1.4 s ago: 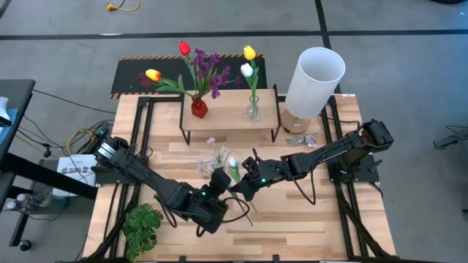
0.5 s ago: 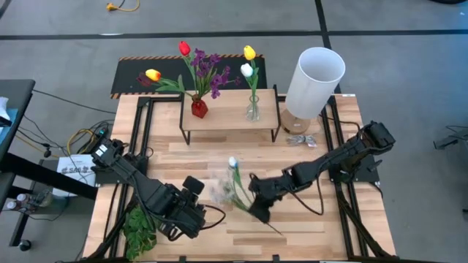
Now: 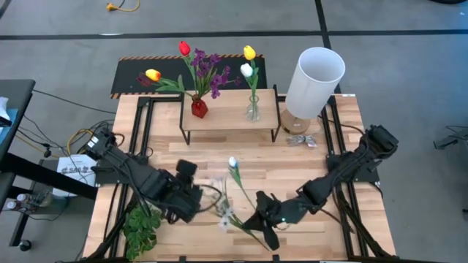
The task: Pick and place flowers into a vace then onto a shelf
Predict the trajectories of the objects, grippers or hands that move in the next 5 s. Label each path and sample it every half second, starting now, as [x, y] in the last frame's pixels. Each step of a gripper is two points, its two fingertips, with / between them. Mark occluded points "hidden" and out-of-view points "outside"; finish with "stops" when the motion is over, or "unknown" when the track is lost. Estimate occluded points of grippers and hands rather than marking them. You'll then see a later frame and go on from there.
white blossom sprig: [232, 215] [244, 159] [257, 102] [269, 46] [262, 47] [261, 46] [260, 46] [261, 47] [262, 53] [264, 63] [266, 69]
robot's left gripper: [190, 187]/[186, 196] [181, 175]/[181, 184] [181, 174]/[181, 183] [188, 175]/[187, 184] stops
robot's right gripper: [243, 228]/[243, 228] [243, 181]/[243, 181] [249, 115]/[249, 115] [260, 75]/[260, 75] [255, 73]/[255, 73] [256, 72]/[256, 72] [255, 72]/[255, 72] [258, 68]/[258, 68] [257, 76]/[257, 76] [257, 85]/[257, 85] [256, 87]/[258, 86]

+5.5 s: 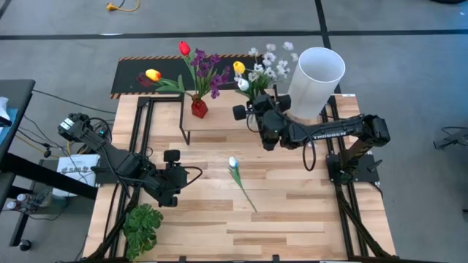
robot's right gripper: [253, 88]/[259, 87] [253, 96]/[265, 94] [249, 117]/[264, 113] [247, 149]/[259, 142] [243, 186]/[245, 183] [242, 195]/[245, 192] [236, 193]/[243, 188] [237, 186]/[243, 182] [237, 185]/[243, 182] [240, 183]/[242, 181] [234, 185]/[234, 185]

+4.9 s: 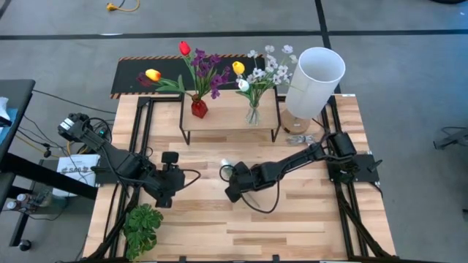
white tulip: [234, 178] [219, 190] [215, 177] [211, 164] [206, 158] stops
robot's left gripper: [184, 177]/[183, 186] [185, 181]/[185, 189] [199, 180]/[199, 186] [203, 163]/[203, 169] [207, 162]/[206, 167] [209, 163]/[209, 167] stops
robot's right gripper: [238, 184]/[238, 184] [226, 195]/[226, 195] [221, 180]/[221, 180] [214, 170]/[214, 170] [208, 169]/[208, 169] [207, 169]/[207, 169] [206, 171]/[207, 170] [204, 204]/[206, 199] [225, 245]/[226, 240] [191, 242]/[189, 240] [184, 200]/[184, 200]

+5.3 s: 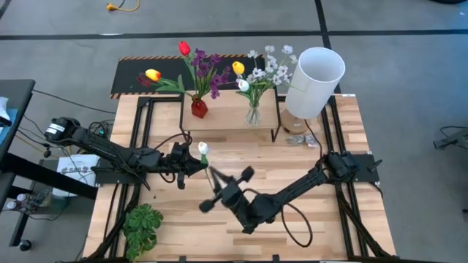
white tulip: [205, 159] [205, 159] [203, 156] [208, 152] [209, 154] [210, 156] [210, 156] [212, 155] [219, 152] [223, 145] [235, 126]
robot's left gripper: [208, 165]/[208, 165] [208, 164]/[208, 165] [208, 159]/[208, 160] [212, 154]/[212, 155] [213, 153]/[213, 153] [213, 157]/[213, 158] [213, 158]/[213, 158] [213, 157]/[213, 158] [208, 151]/[207, 160] [195, 147]/[195, 156] [195, 149]/[195, 157]
robot's right gripper: [209, 169]/[209, 169] [222, 167]/[222, 167] [221, 167]/[221, 167] [220, 166]/[220, 166] [211, 165]/[217, 162] [207, 160]/[216, 155] [209, 157]/[213, 155] [211, 156]/[211, 155] [219, 155]/[219, 155] [222, 137]/[223, 137] [243, 118]/[243, 118]

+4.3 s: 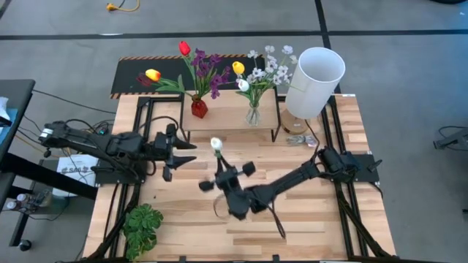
white tulip: [218, 153] [230, 134] [242, 115] [252, 98] [253, 89] [254, 79] [250, 69] [253, 68] [255, 70] [256, 76] [256, 83]
robot's right gripper: [219, 154]/[219, 154] [233, 118]/[233, 118] [247, 121]/[247, 121] [250, 103]/[250, 103] [252, 93]/[252, 93] [255, 84]/[255, 84] [248, 74]/[248, 74] [251, 74]/[251, 74] [253, 76]/[253, 76] [254, 81]/[254, 81] [251, 82]/[255, 82]

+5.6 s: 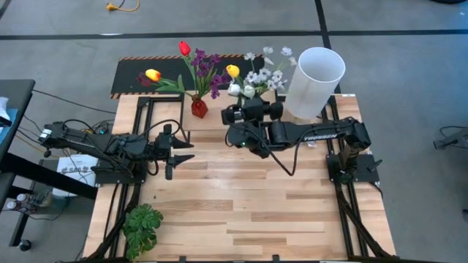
robot's left gripper: [194, 146]/[195, 155] [194, 146]/[195, 155] [194, 146]/[195, 155] [194, 143]/[195, 151] [193, 144]/[195, 152] [193, 163]/[192, 171] [192, 169]/[189, 176] [193, 166]/[191, 174] [194, 163]/[192, 171] [181, 136]/[180, 145] [131, 119]/[131, 120]
robot's right gripper: [241, 92]/[254, 91] [241, 96]/[254, 94] [241, 106]/[254, 103] [240, 118]/[252, 114] [238, 133]/[248, 131] [218, 201]/[219, 197] [208, 188]/[208, 188] [265, 109]/[265, 109] [296, 101]/[296, 101] [313, 118]/[313, 118] [313, 124]/[313, 124]

